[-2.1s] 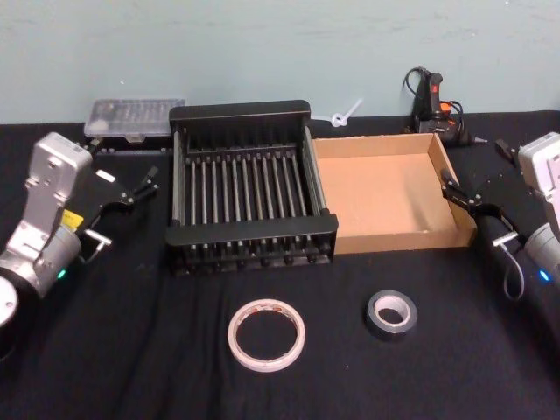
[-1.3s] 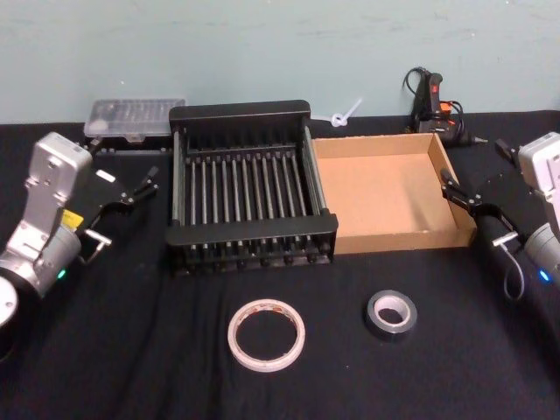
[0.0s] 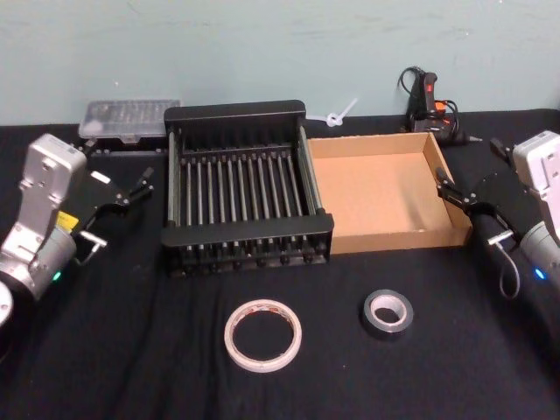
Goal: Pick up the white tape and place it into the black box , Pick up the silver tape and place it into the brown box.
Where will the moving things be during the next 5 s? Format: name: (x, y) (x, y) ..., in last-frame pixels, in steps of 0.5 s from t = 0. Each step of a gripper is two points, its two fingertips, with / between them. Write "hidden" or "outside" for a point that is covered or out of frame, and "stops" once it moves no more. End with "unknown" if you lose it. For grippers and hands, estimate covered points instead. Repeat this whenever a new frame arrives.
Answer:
silver tape roll: (390, 315) (390, 315) (390, 315) (390, 315) (390, 315) (390, 315) (390, 315) (390, 315) (393, 315) (396, 311) (400, 293)
robot's right gripper: (444, 169)/(495, 144) (435, 175)/(485, 150) (423, 201)/(472, 176) (401, 244)/(447, 218) (393, 284)/(437, 257) (392, 304)/(434, 276) (390, 307)/(432, 279) (389, 307)/(430, 280) (392, 304)/(425, 282) (404, 298)/(416, 289) (408, 296)/(415, 291)

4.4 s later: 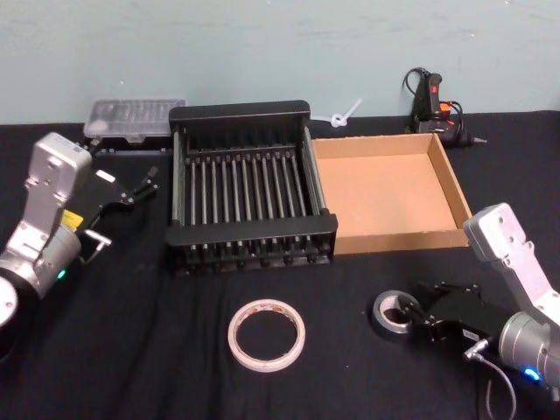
silver tape roll: (396, 315) (399, 296) (403, 277) (406, 252) (405, 199) (396, 163) (382, 159) (376, 176) (374, 194) stops
robot's right gripper: (402, 299)/(418, 288) (408, 296)/(415, 292) (409, 281)/(416, 277) (419, 228)/(425, 224) (425, 175)/(432, 171) (413, 142)/(419, 139) (396, 146)/(403, 143) (392, 162)/(398, 159) (389, 161)/(400, 158) (378, 164)/(409, 154) (372, 166)/(415, 152)

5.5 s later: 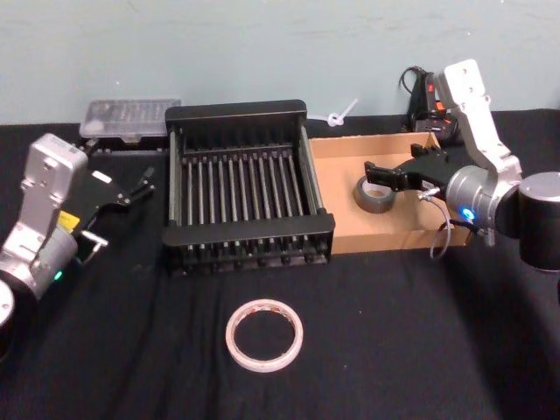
robot's right gripper: (371, 165)/(415, 151) (381, 178)/(424, 159) (391, 220)/(433, 193) (355, 278)/(392, 246) (310, 305)/(342, 266) (283, 312)/(309, 269) (268, 320)/(292, 277) (264, 328)/(288, 286) (265, 327)/(290, 285) (265, 326)/(290, 283) (265, 323)/(290, 280)

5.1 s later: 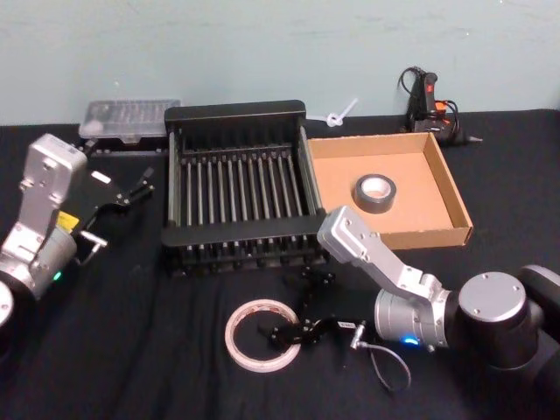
white tape roll: (265, 336) (265, 336) (265, 336) (266, 336) (272, 333) (282, 303) (292, 250) (290, 203) (274, 170) (267, 164) (264, 178)
robot's right gripper: (264, 324)/(290, 281) (264, 325)/(289, 282) (268, 317)/(284, 289) (276, 307)/(281, 299) (279, 302)/(282, 297) (286, 275)/(289, 269) (302, 217)/(305, 212) (306, 170)/(310, 166) (294, 139)/(298, 136) (276, 144)/(280, 141) (275, 148)/(279, 145)

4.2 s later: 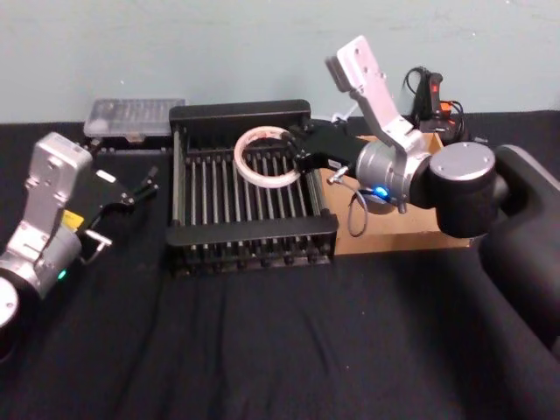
white tape roll: (268, 157) (266, 170) (264, 183) (262, 196) stops
robot's right gripper: (285, 135)/(289, 132) (275, 148)/(279, 145) (272, 149)/(281, 143) (261, 155)/(288, 136) (257, 159)/(294, 133) (267, 159)/(304, 131) (313, 148)/(352, 119) (379, 139)/(424, 115) (415, 139)/(465, 118) (413, 145)/(463, 123) (413, 144)/(464, 122)

